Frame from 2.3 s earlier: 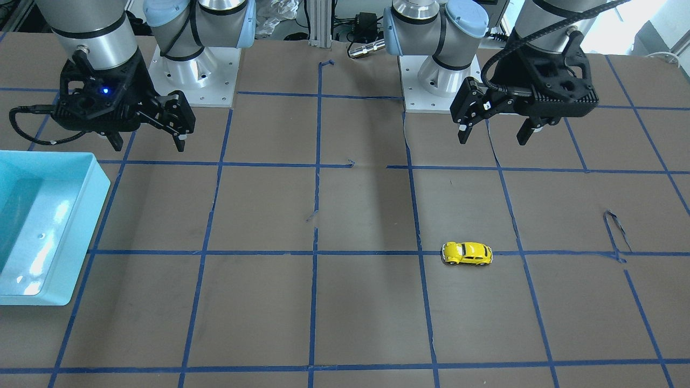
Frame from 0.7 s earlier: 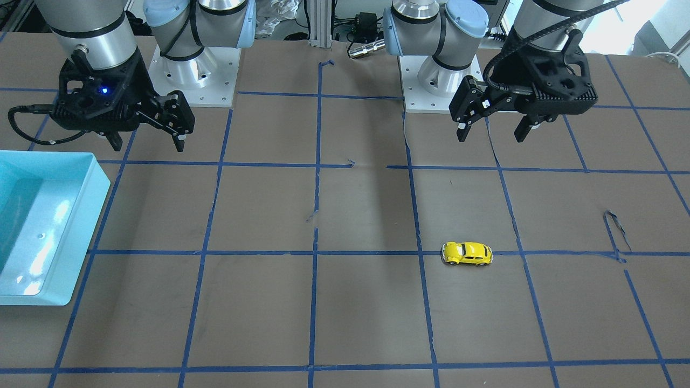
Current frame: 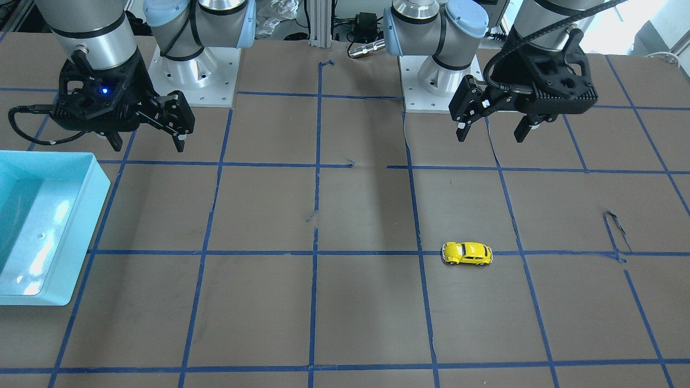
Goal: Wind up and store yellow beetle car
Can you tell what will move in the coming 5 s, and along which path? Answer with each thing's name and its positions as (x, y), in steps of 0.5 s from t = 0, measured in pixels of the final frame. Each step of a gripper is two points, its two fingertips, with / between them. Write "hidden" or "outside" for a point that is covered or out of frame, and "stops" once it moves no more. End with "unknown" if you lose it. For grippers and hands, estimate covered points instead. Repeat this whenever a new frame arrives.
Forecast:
robot's left gripper: (514, 139)/(461, 139) (515, 135)/(462, 135) (514, 135)/(461, 135) (512, 137)/(460, 137) (504, 148)/(452, 144) (481, 206)/(440, 181) (472, 242)/(455, 207) (468, 263)/(462, 230) (470, 267)/(464, 235) (471, 267)/(466, 237) (473, 262)/(470, 244)

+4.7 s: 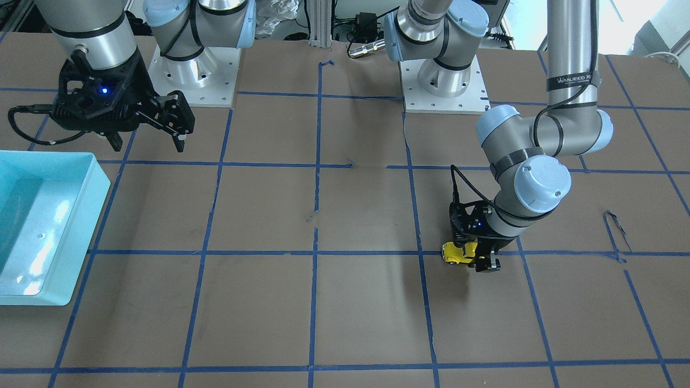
yellow beetle toy car: (467, 253) (474, 254) (481, 255) (491, 255) (502, 254) (499, 253) (466, 253) (362, 255) (254, 256) (192, 257) (182, 257)
robot's left gripper: (473, 266)/(468, 239) (472, 262)/(470, 245) (482, 262)/(479, 246) (494, 261)/(490, 246) (509, 260)/(505, 244) (516, 260)/(511, 244) (525, 269)/(514, 233) (526, 269)/(515, 233) (518, 265)/(502, 228) (514, 236)/(478, 197) (515, 182)/(460, 163)
robot's right gripper: (179, 148)/(122, 147) (179, 148)/(122, 147) (179, 148)/(122, 147) (179, 148)/(123, 147) (179, 148)/(122, 147) (180, 147)/(123, 146) (183, 146)/(127, 147) (182, 147)/(126, 147) (181, 146)/(124, 146) (175, 155)/(119, 154) (164, 165)/(108, 175)

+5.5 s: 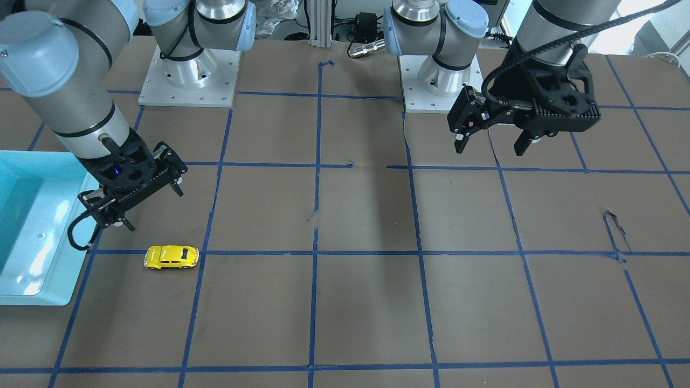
yellow beetle toy car: (171, 257) (171, 257) (171, 257) (171, 257) (171, 257) (144, 254) (98, 251) (56, 247) (48, 241) (41, 235) (36, 232)
robot's right gripper: (178, 194)/(134, 225) (178, 221)/(153, 258) (169, 240)/(152, 279) (172, 243)/(157, 281) (178, 239)/(164, 275) (176, 247)/(170, 267) (155, 249)/(148, 270) (41, 232)/(26, 256) outside (27, 220)/(19, 241) (37, 223)/(29, 243)

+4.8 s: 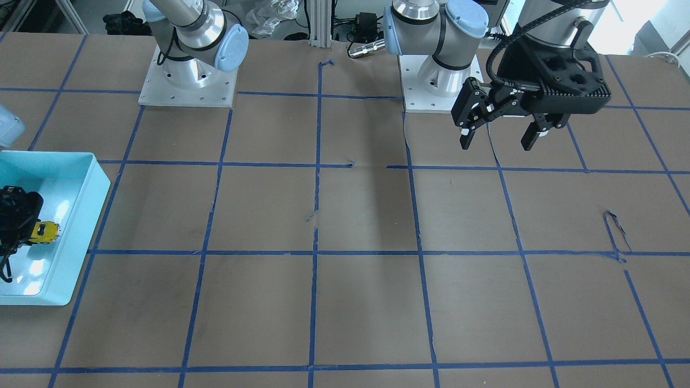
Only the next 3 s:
robot's right gripper: (33, 222)/(26, 242) (39, 220)/(26, 251) (17, 200)/outside (22, 169)/outside (95, 167)/(34, 171) (167, 163)/(112, 159) (178, 160)/(124, 156)

